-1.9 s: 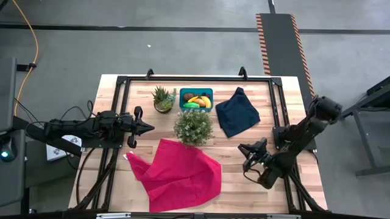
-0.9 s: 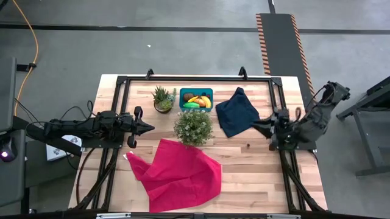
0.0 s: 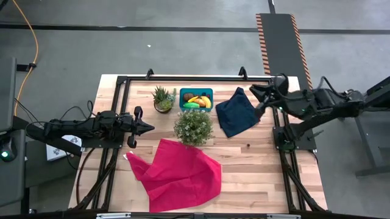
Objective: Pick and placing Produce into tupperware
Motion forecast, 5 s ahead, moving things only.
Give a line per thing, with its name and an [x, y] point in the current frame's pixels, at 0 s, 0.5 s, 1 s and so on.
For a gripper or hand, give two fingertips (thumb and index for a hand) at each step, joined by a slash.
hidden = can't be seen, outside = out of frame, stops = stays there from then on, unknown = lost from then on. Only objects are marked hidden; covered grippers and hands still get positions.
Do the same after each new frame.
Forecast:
small dark berry: [250, 89] [239, 80] [226, 74] [215, 79] [204, 85] hidden hidden hidden hidden [204, 94] [204, 94]
robot's right gripper: [250, 88]/[252, 87] [239, 80]/[241, 79] [226, 74]/[227, 72] [212, 76]/[213, 74] [203, 86]/[204, 84] [197, 96]/[198, 95] [197, 95]/[198, 94] [195, 94]/[197, 92] [196, 94]/[197, 92] [202, 80]/[205, 79] [227, 71]/[230, 69]

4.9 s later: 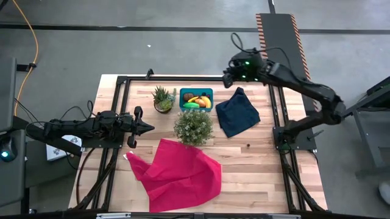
robot's right gripper: [222, 72]/[225, 70] [244, 76]/[248, 74] [246, 103]/[249, 101] [245, 133]/[248, 131] [247, 144]/[248, 143] [253, 152]/[255, 151] [251, 159]/[253, 157] [246, 157]/[249, 156] [247, 157]/[248, 157] [249, 156]/[249, 156] [246, 151]/[247, 151]

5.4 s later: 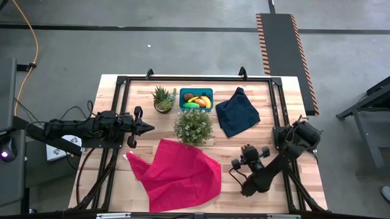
robot's right gripper: [243, 147]/[244, 146] [243, 143]/[245, 142] [238, 135]/[239, 135] [241, 129]/[243, 130] [249, 144]/[251, 144] [250, 149]/[255, 148] [251, 146]/[255, 146] [248, 143]/[252, 143] [246, 143]/[250, 142] stops

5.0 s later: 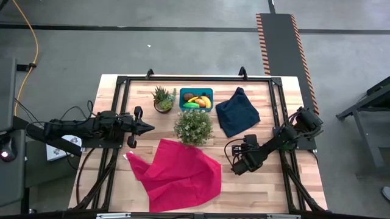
robot's right gripper: [247, 144]/[249, 144] [247, 144]/[249, 144] [247, 143]/[248, 143] [242, 143]/[243, 143] [236, 152]/[237, 151] [228, 159]/[229, 158] [219, 152]/[220, 151] [209, 123]/[210, 121] [202, 98]/[203, 97] [198, 80]/[199, 79] [195, 82]/[196, 82]

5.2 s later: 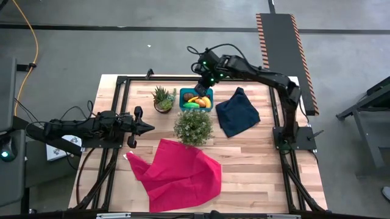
robot's right gripper: [197, 87]/[198, 86] [195, 91]/[195, 90] [194, 96]/[194, 95] [194, 97]/[194, 96] [195, 97]/[195, 96] [194, 97]/[196, 95] [194, 96]/[196, 94] [200, 85]/[202, 83] [218, 94]/[219, 91] [243, 122]/[240, 118] [250, 133]/[248, 129]

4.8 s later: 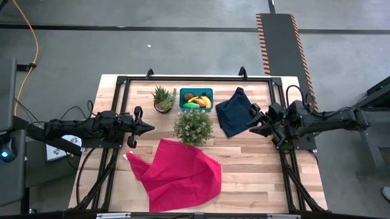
human hand: outside outside outside outside outside outside outside outside [0, 165]/[7, 156] [0, 155]/[2, 144] [0, 155]/[2, 144]

